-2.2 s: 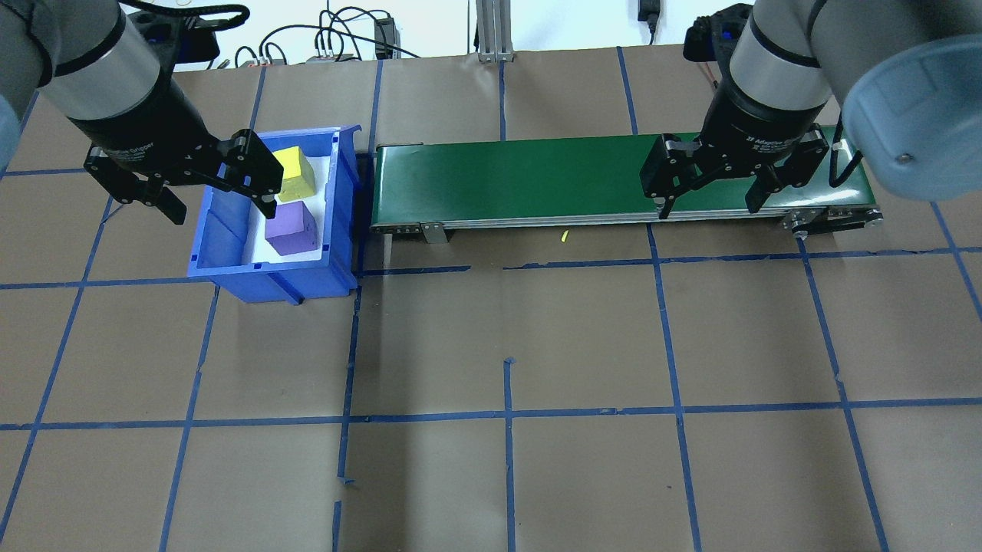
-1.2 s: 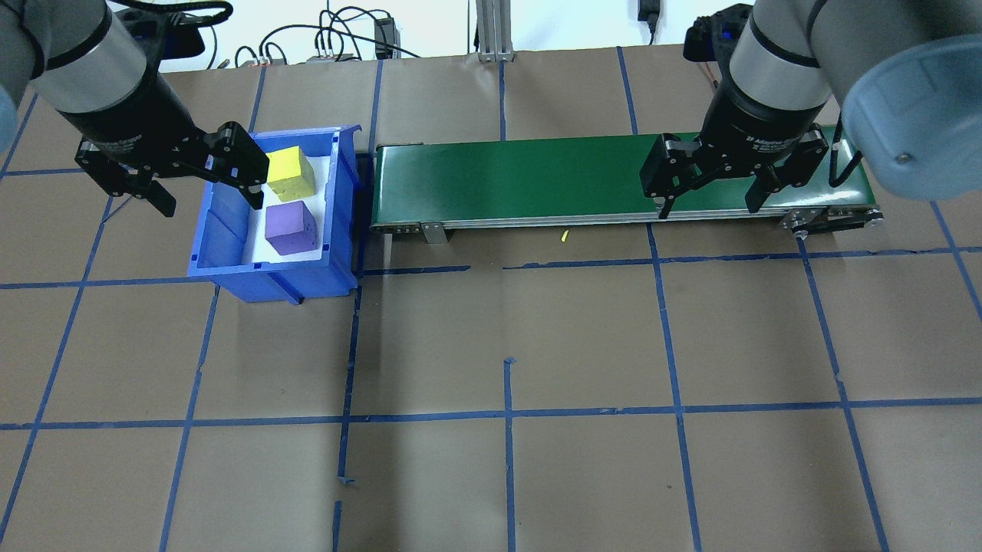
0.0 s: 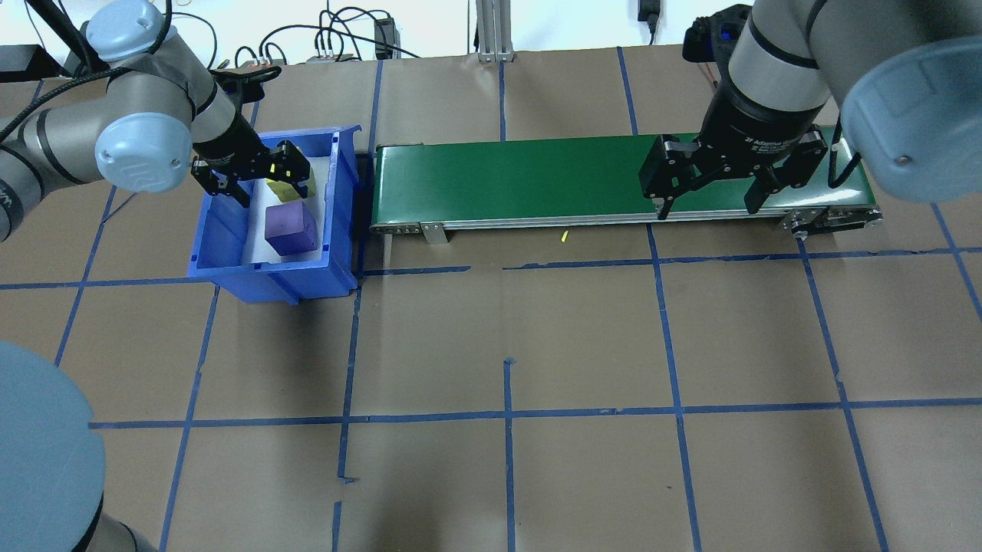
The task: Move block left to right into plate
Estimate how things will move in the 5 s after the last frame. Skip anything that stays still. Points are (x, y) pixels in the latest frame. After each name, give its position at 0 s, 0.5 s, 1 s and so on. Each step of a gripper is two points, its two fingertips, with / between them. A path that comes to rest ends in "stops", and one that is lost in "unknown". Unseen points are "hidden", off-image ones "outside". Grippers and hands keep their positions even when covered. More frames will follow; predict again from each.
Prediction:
purple block: (292, 228) (292, 228) (278, 217) (267, 179) (309, 149) (381, 150) (411, 165) (426, 167) (446, 167) (472, 166) (493, 165)
robot's left gripper: (251, 203)/(304, 195) (280, 224)/(303, 220) (276, 218)/(292, 216) (238, 176)/(257, 175) (302, 135)/(321, 134) (380, 145)/(401, 143) (385, 160)/(438, 156) (371, 155)/(428, 151) (294, 147)/(351, 139) (263, 157)/(316, 148) (266, 173)/(315, 165)
robot's right gripper: (663, 212)/(747, 207) (663, 212)/(747, 207) (663, 212)/(747, 207) (663, 212)/(746, 207) (662, 212)/(746, 207) (662, 212)/(745, 207) (662, 211)/(746, 206) (664, 210)/(748, 205) (658, 180)/(735, 175) (620, 134)/(683, 134) (591, 114)/(647, 120)

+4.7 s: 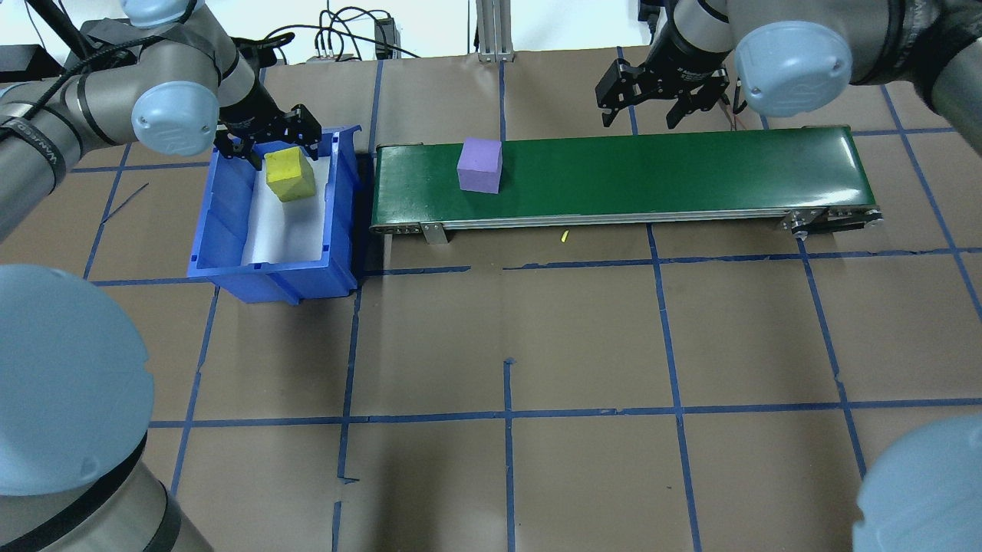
purple block: (480, 166) (500, 164) (517, 164) (542, 163) (562, 163) (579, 161) (602, 161) (635, 161) (745, 157) (895, 174) (980, 232)
yellow block: (290, 173) (288, 174) (283, 175) (282, 156) (309, 137) (359, 142) (394, 153) (400, 160) (413, 163) (431, 164) (448, 161)
robot's left gripper: (263, 165)/(315, 155) (269, 180)/(309, 172) (278, 188)/(295, 184) (266, 164)/(283, 160) (296, 146)/(315, 141) (358, 150)/(378, 147) (388, 161)/(407, 159) (385, 170)/(421, 167) (376, 165)/(430, 161) (357, 158)/(416, 153) (262, 165)/(336, 161)
robot's right gripper: (608, 122)/(669, 124) (587, 114)/(642, 120) (582, 120)/(634, 127) (576, 131)/(627, 139) (578, 128)/(629, 143) (576, 128)/(627, 144) (587, 144)/(610, 151) (616, 160)/(628, 162) (740, 138)/(754, 137) (899, 162)/(913, 161) outside

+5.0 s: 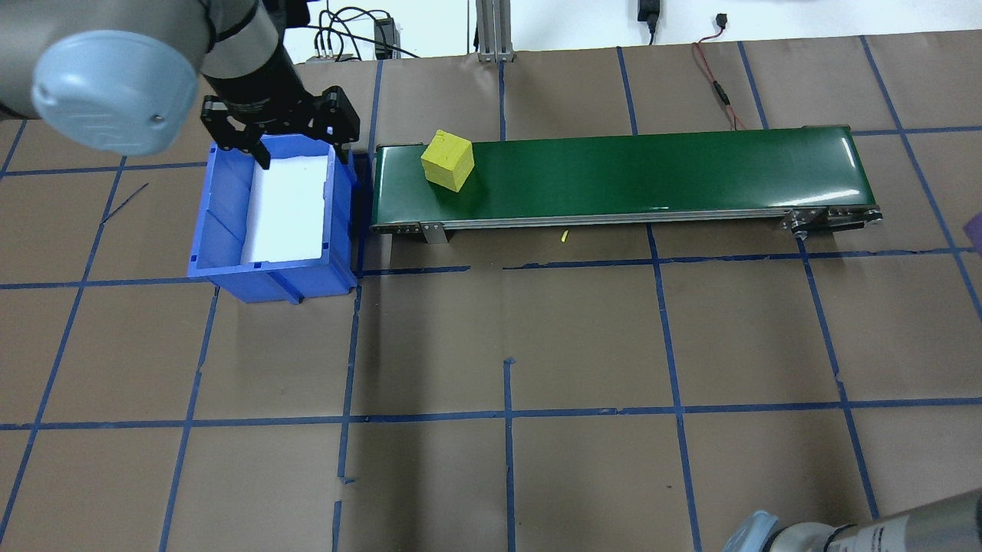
yellow block: (447, 161) (467, 160) (488, 159) (508, 158) (530, 157) (552, 156) (573, 156) (592, 155) (605, 154) (628, 153) (654, 152)
robot's left gripper: (271, 163)/(344, 159) (205, 194)/(291, 191) (181, 196)/(268, 195) (171, 194)/(258, 192) (177, 206)/(262, 205) (180, 203)/(264, 202) (186, 203)/(269, 202) stops
robot's right gripper: outside outside outside outside outside outside (853, 144)/(908, 147) (783, 115)/(838, 130) (755, 109)/(802, 129) (733, 109)/(780, 137) (708, 108)/(753, 138)

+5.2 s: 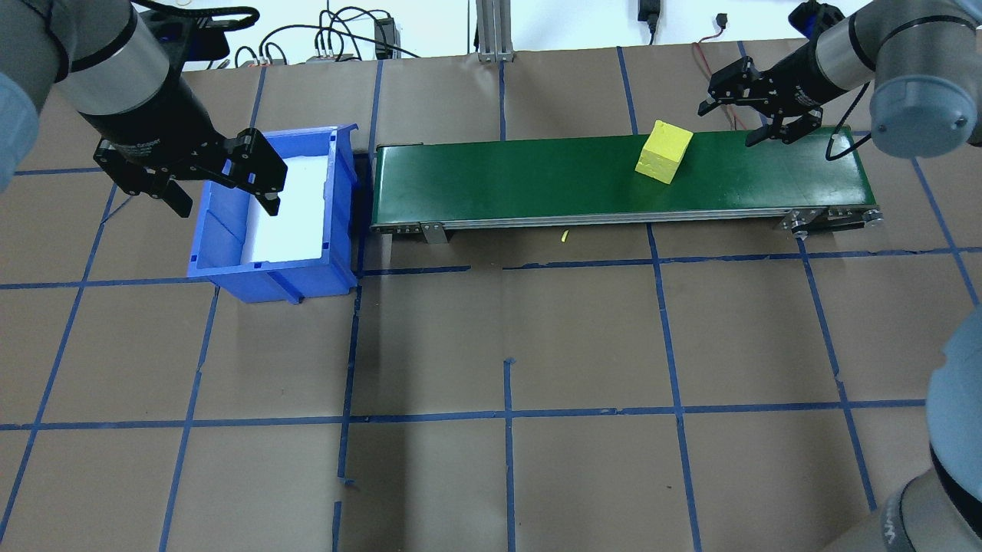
yellow block: (663, 152) (685, 150) (707, 150) (729, 145) (754, 130) hidden hidden hidden hidden hidden hidden
robot's right gripper: (703, 112)/(747, 141) (699, 120)/(743, 147) (696, 128)/(736, 153) (707, 147)/(726, 156) (769, 123)/(791, 126) (962, 222)/outside outside outside outside outside outside

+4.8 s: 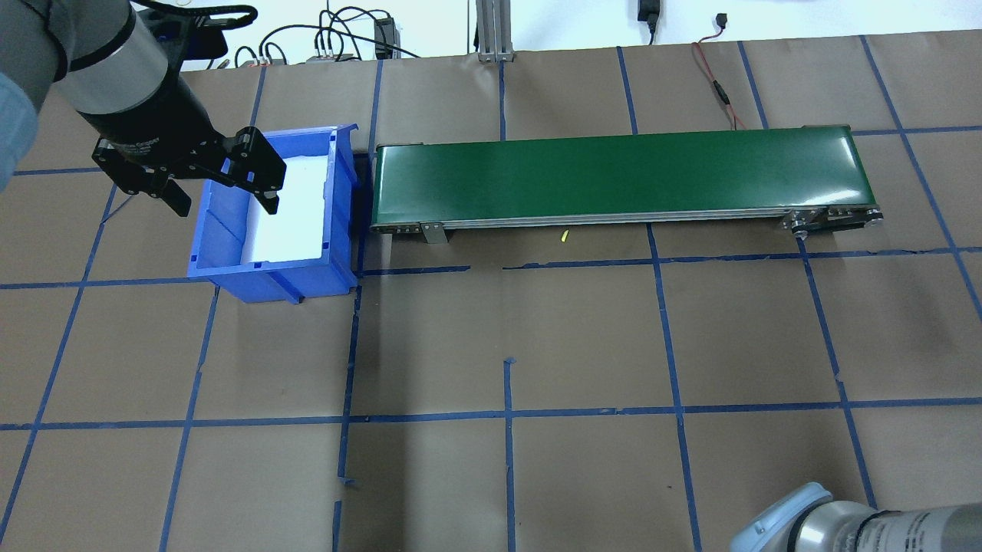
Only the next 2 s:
robot's right gripper: outside (886, 209)/(948, 200) (777, 99)/(857, 100) (712, 106)/(794, 103) (671, 184)/(753, 174)

